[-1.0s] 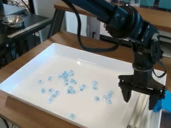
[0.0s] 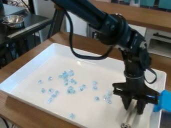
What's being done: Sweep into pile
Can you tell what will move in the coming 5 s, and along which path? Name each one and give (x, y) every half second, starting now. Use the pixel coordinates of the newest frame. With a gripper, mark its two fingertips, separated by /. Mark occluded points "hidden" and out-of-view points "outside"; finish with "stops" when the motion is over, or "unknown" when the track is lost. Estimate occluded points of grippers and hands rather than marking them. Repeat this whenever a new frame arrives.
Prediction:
silver aluminium bar: (133, 106) (111, 103) (86, 96) (62, 84) (33, 77) (35, 76) (69, 86) (86, 100) (79, 103) (50, 91) (18, 86)
blue crystal beads: (73, 88) (70, 87) (65, 86) (54, 82) (30, 77) (32, 80) (33, 80) (33, 80) (33, 80) (30, 81) (24, 86)
white rectangular tray: (89, 90) (89, 90) (89, 90) (89, 90) (89, 90) (88, 91) (88, 91) (88, 91) (88, 91) (87, 92) (83, 96)
black robot gripper: (127, 110)/(140, 114) (105, 105)/(117, 109) (81, 97)/(92, 101) (56, 84)/(66, 88) (28, 76)/(36, 81) (30, 76)/(40, 81) (63, 87)/(73, 91) (80, 101)/(92, 105) (73, 104)/(85, 108) (43, 93)/(53, 97) (11, 86)/(22, 92)

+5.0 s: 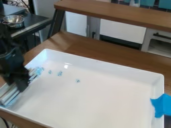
silver aluminium bar: (18, 86) (60, 75) (80, 80) (73, 78) (49, 73) (43, 73) (43, 74) (40, 83) (39, 86) (50, 82) (84, 89)
black robot gripper: (11, 86)/(22, 92) (54, 75)/(65, 79) (74, 81)/(85, 84) (68, 81)/(79, 83) (45, 75)/(55, 77) (38, 75)/(49, 75) (38, 78)/(50, 77) (34, 85)/(46, 87) (33, 86)/(45, 89) (44, 81)/(56, 84) (78, 88)/(90, 91)

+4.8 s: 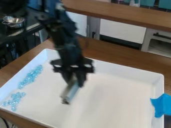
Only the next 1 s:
silver aluminium bar: (74, 85) (98, 95) (122, 106)
black robot gripper: (69, 84)/(81, 87) (91, 95)/(105, 98) (114, 105)/(129, 108)

